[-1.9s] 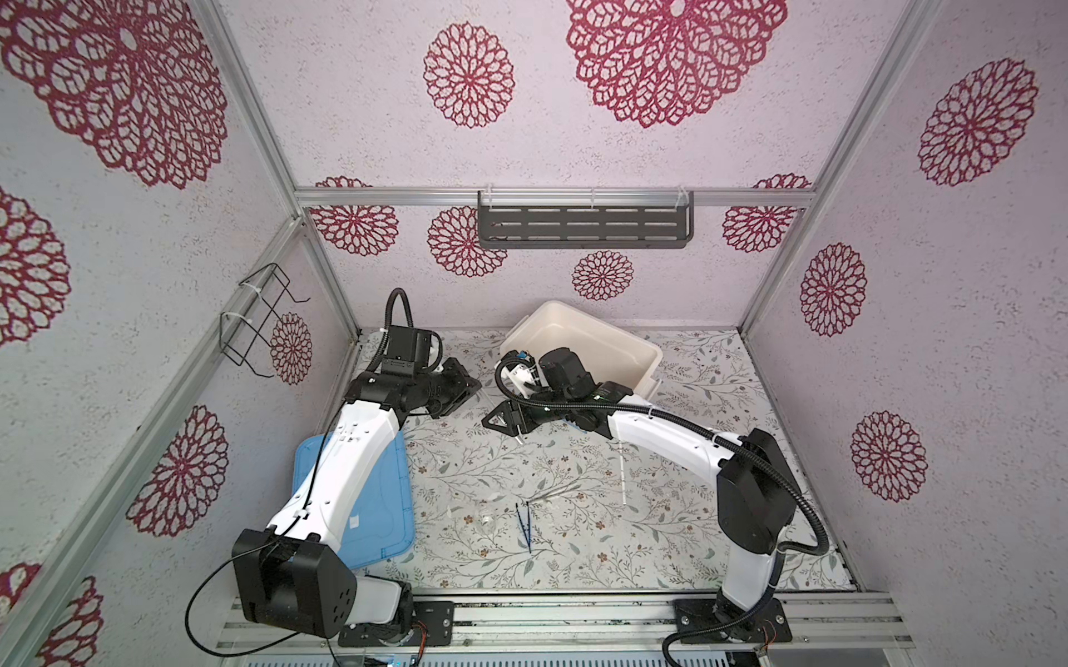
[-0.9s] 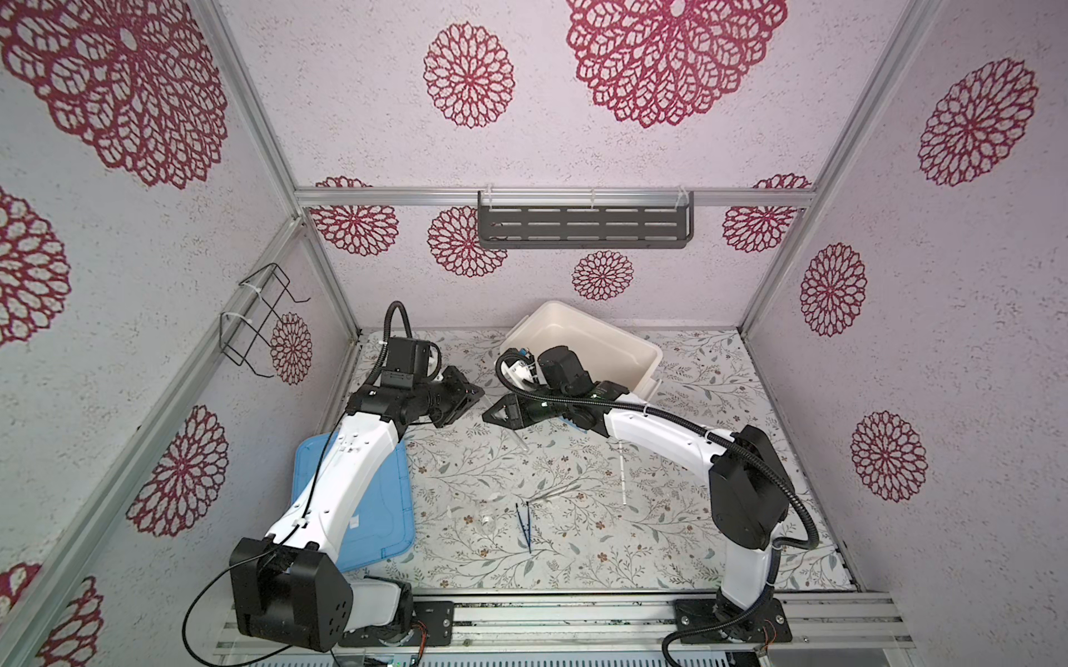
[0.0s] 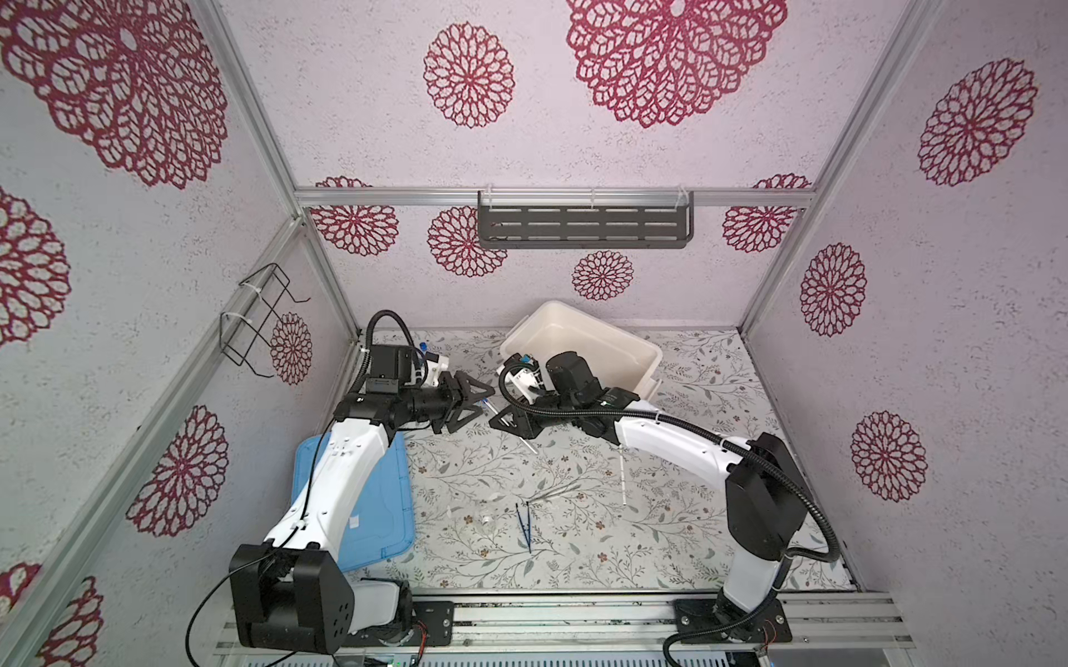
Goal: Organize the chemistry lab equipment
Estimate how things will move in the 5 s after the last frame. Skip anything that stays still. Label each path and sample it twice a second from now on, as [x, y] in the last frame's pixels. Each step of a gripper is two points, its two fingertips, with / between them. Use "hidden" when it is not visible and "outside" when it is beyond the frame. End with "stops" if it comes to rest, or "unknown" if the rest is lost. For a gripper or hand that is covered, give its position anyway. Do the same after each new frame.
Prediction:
blue-capped test tube: [511, 425] [506, 423] [502, 422] [496, 417] [481, 398] [462, 380] [446, 369] stops
robot's left gripper: [483, 409]/[493, 391] [484, 412]/[493, 397] [485, 410]/[490, 402] [486, 409]/[489, 404] [476, 389]/[480, 384] [452, 357]/[458, 354] [421, 347]/[429, 345] [420, 348]/[426, 346] [420, 347]/[426, 345] [421, 351]/[427, 349] [421, 355]/[428, 354]
robot's right gripper: [491, 422]/[494, 419] [490, 428]/[493, 424] [488, 427]/[492, 423] [488, 427]/[492, 423] [487, 425]/[498, 414] [510, 394]/[528, 375] [546, 391]/[570, 369] [572, 383]/[616, 358] [581, 375]/[627, 352] [580, 369]/[626, 345] [576, 367]/[621, 342]

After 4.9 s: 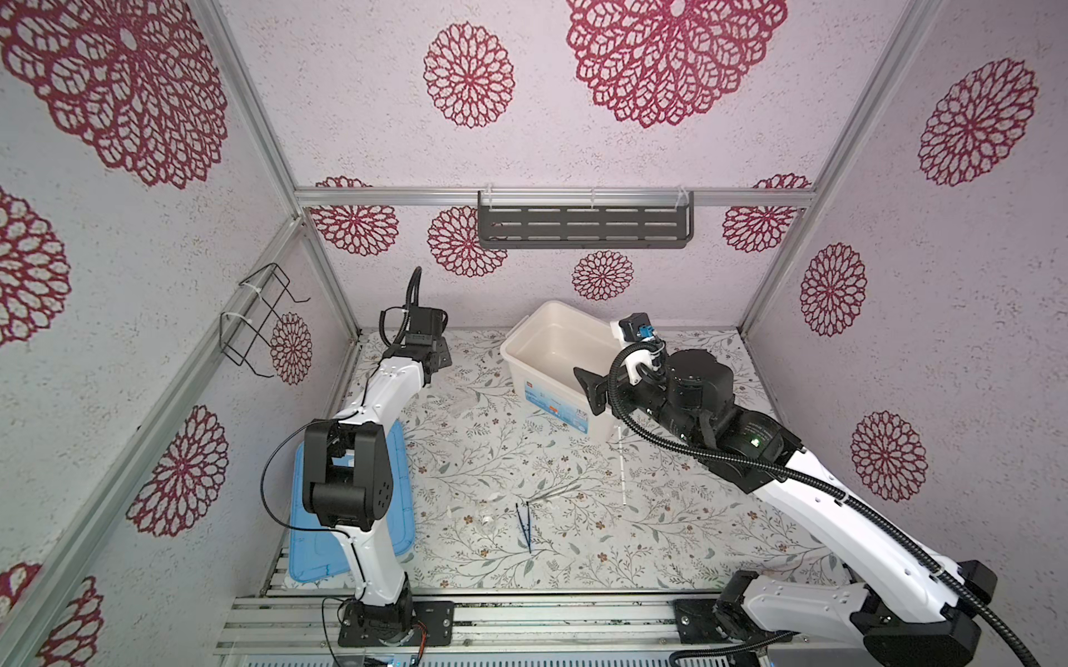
robot's left gripper: [422, 355]/[428, 353] [422, 348]/[428, 346] [422, 348]/[429, 346] [422, 354]/[428, 352] [424, 358]/[430, 356] [424, 361]/[432, 358] [420, 364]/[435, 359] [408, 339]/[430, 329] [416, 353]/[430, 344] [414, 356]/[423, 350] [413, 356]/[422, 350]
robot's right gripper: [576, 369]/[622, 345] [575, 368]/[620, 343] [573, 367]/[618, 341] [573, 367]/[618, 341] [572, 366]/[617, 341] [572, 365]/[617, 340] [572, 365]/[617, 340] [567, 364]/[606, 347] [565, 369]/[600, 358] stops

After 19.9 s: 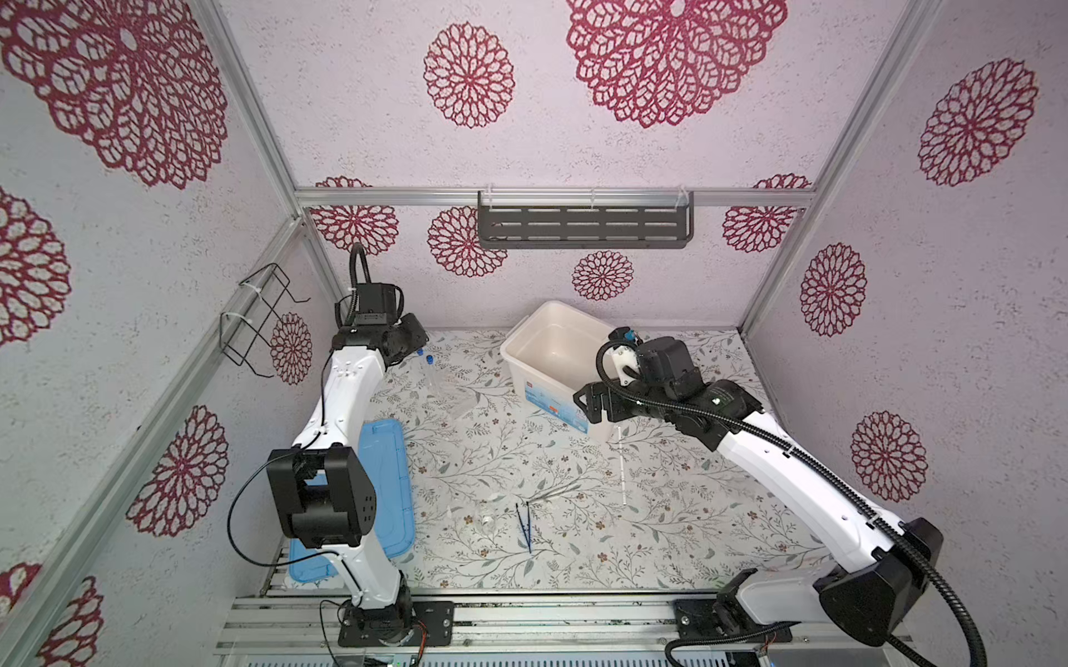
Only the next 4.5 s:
clear glass dish: [477, 527] [477, 527] [477, 527] [477, 527] [478, 524] [479, 517] [549, 430] [595, 388] hidden hidden
clear plastic pipette: [622, 465] [622, 465] [622, 465] [622, 465] [622, 465] [622, 465] [622, 465] [622, 465] [631, 469] [650, 480]
robot's left gripper: [407, 340]/[417, 334] [403, 351]/[418, 343] [398, 420]/[422, 410] [362, 457]/[400, 427] [360, 461]/[397, 429] [377, 446]/[412, 417] [454, 418]/[491, 403] [487, 396]/[523, 383] [505, 370]/[539, 355] [507, 372]/[541, 358]
robot's right gripper: [576, 397]/[615, 388] [555, 427]/[588, 408] [533, 509]/[546, 470] [487, 506]/[496, 483] [487, 516]/[490, 509] [495, 501]/[497, 498] [590, 349]/[594, 348] [606, 389]/[609, 388] [620, 418]/[622, 416] [620, 418]/[623, 416]

